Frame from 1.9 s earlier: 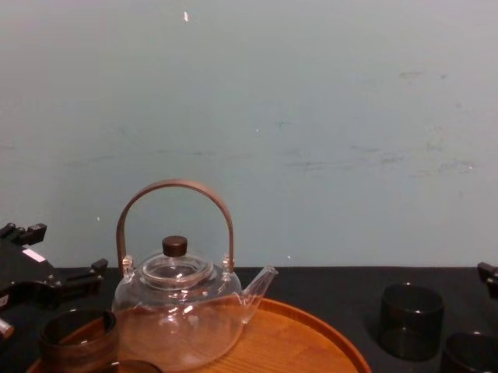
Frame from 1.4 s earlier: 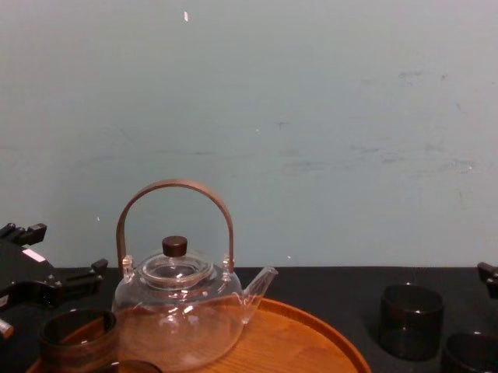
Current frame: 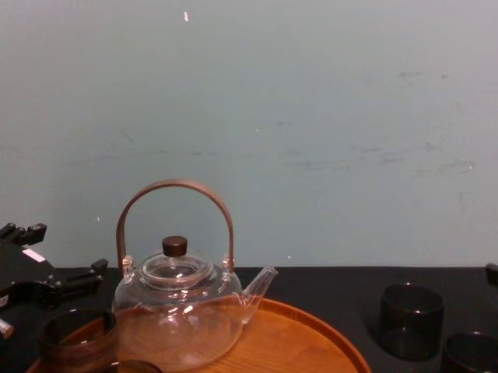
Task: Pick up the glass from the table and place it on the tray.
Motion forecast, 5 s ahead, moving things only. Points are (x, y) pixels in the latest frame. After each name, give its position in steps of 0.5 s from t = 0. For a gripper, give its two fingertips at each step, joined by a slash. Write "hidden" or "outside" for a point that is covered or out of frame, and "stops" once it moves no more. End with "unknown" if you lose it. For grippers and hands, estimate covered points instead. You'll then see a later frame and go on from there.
dark tinted glass: (474, 364) (474, 364) (474, 364) (474, 364) (474, 364) (474, 364) (474, 364) (474, 364) (474, 363) (475, 363) (470, 349)
right gripper: (488, 270)/(496, 241) outside outside outside outside outside outside outside (457, 371)/(492, 344) (453, 371)/(490, 344) (449, 354)/(482, 322)

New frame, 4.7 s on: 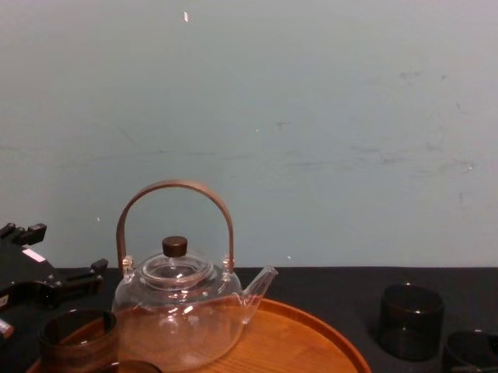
dark tinted glass: (475, 363) (466, 340) (392, 333) (325, 332) (285, 360) (282, 364) (280, 368) (277, 370) stops
right gripper: (453, 371)/(489, 343) (446, 341)/(478, 308) (369, 336)/(402, 296) (300, 339)/(332, 295) (261, 371)/(289, 336) (259, 371)/(286, 348) (258, 371)/(284, 360) (257, 371)/(283, 367) (258, 371)/(285, 365) (288, 371)/(308, 362) (338, 371)/(353, 338)

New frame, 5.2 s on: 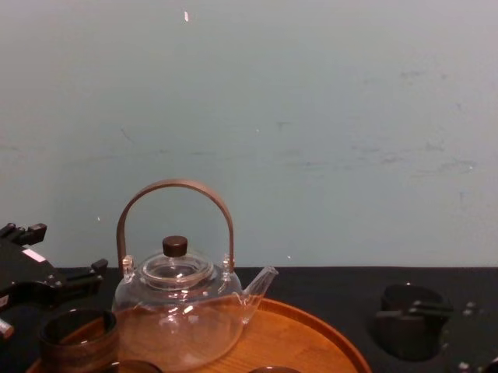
dark tinted glass: (411, 322) (411, 322) (411, 322) (411, 322) (411, 322) (411, 322) (410, 322) (408, 322) (407, 322) (406, 311) (383, 301)
right gripper: (364, 371)/(377, 323) (403, 346)/(431, 306) (442, 319)/(486, 288) (442, 320)/(490, 292) (421, 320)/(471, 295) (403, 318)/(452, 294) (387, 317)/(435, 292) (381, 317)/(429, 292) (382, 316)/(427, 292) (383, 305)/(425, 281) (362, 295)/(402, 268)

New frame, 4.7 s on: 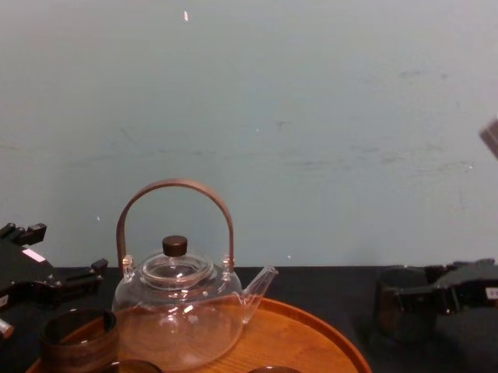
dark tinted glass: (406, 305) (368, 298) (330, 292) (304, 305) (296, 327) (297, 340) (299, 347) stops
right gripper: (384, 298)/(425, 274) (347, 293)/(386, 264) (311, 289)/(348, 254) (285, 303)/(320, 264) (276, 328)/(311, 286) (277, 342)/(311, 299) (279, 350)/(313, 308) (278, 352)/(314, 307) (284, 353)/(321, 307) (302, 352)/(336, 306) (339, 335)/(375, 292)

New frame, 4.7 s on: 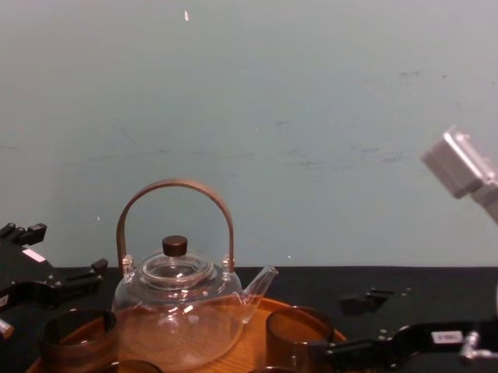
right gripper: (310, 352)/(342, 305) (358, 323)/(397, 283) (407, 294)/(453, 260) (446, 275)/(496, 246) (446, 293)/(496, 265) (447, 299)/(496, 271) stops

